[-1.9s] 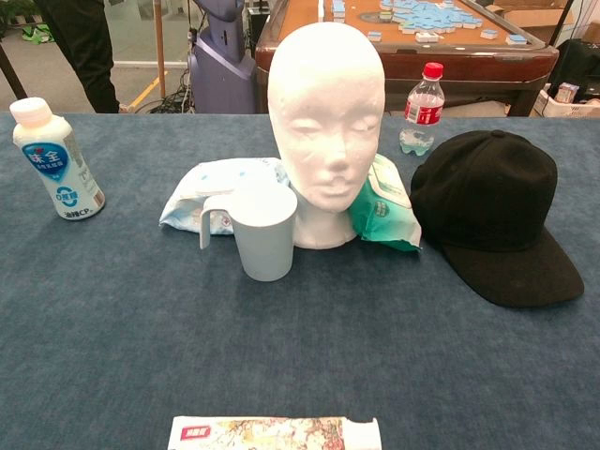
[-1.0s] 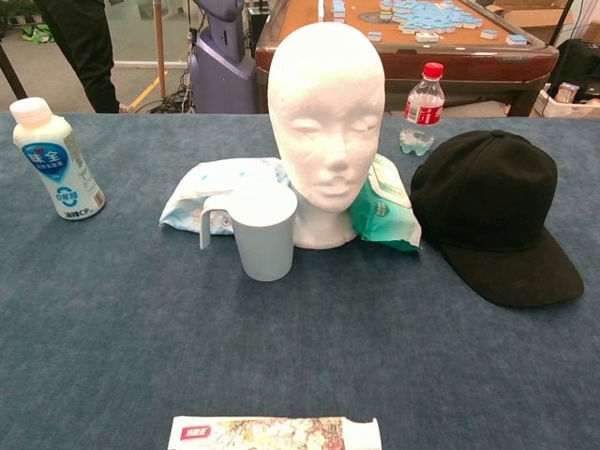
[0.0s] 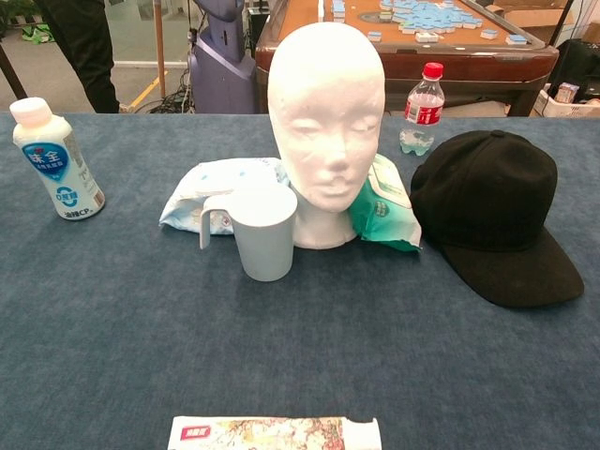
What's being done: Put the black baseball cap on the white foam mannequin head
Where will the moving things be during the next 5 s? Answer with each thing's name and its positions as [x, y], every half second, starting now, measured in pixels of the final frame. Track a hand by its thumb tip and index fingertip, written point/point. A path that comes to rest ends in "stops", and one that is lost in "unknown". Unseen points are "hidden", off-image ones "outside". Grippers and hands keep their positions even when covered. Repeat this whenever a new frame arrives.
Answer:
black baseball cap: [494, 216] [494, 216] [494, 216] [494, 216] [490, 206] [486, 182] [477, 161] [472, 143] [474, 134] [475, 132] [481, 135]
five-fingered robot hand: outside [591, 305]/[598, 277] [568, 309]/[585, 283] [550, 310]/[571, 286] [544, 296]/[566, 269] [550, 254]/[563, 220] [537, 221]/[533, 172] [526, 192]/[511, 142] [532, 171]/[521, 141] [535, 167]/[532, 148] [533, 170]/[539, 157]

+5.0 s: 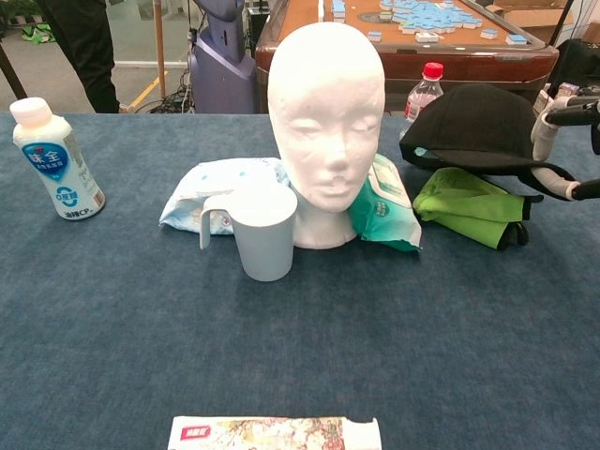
black baseball cap: [481, 135] [493, 131] [507, 115] [506, 87] [479, 49] [433, 18] [367, 10] [319, 23] [327, 42] [332, 67] [333, 76]
five-fingered robot hand: [533, 170]/[539, 157] [546, 141]/[552, 129] [564, 98]/[572, 89] [563, 43]/[572, 36] [537, 0]/[548, 0] outside outside [333, 0]/[337, 0] [344, 28]/[349, 9] [358, 92]/[364, 74] [365, 136]/[328, 86]

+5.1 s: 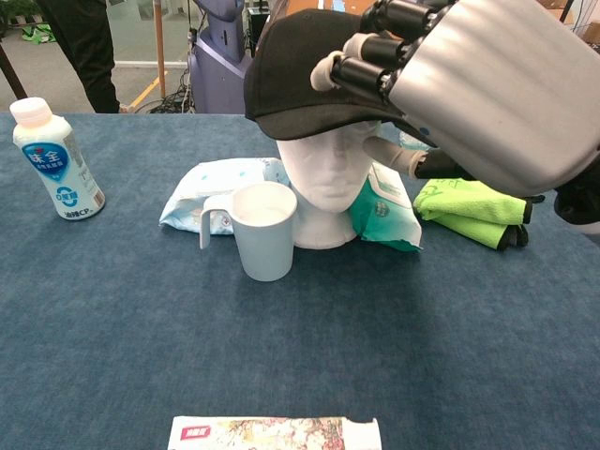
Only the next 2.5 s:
five-fingered robot hand: [366, 144]/[318, 85] [391, 169]/[294, 33] [536, 146]/[496, 9] outside outside outside

